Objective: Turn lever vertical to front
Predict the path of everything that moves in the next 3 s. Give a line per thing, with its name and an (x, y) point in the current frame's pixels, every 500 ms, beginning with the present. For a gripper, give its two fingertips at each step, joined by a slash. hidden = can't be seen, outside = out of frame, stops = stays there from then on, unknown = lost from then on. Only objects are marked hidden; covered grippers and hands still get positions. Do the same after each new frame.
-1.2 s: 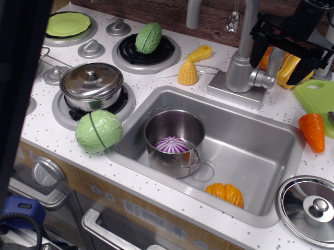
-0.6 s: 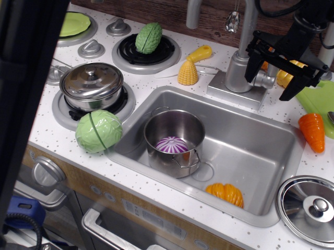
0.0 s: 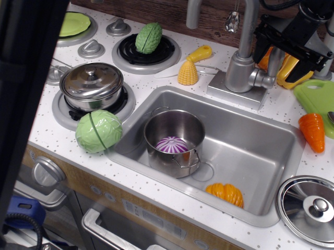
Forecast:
grey faucet lever: (273, 66) (273, 66) (273, 67) (271, 72) (268, 79) (267, 84) (266, 86)
black robot gripper: (256, 63)/(288, 81) (261, 48)/(293, 66) (267, 46)/(289, 57) (267, 58)/(283, 65) (262, 73)/(278, 79) (258, 85)/(273, 90) (257, 91)/(271, 95)

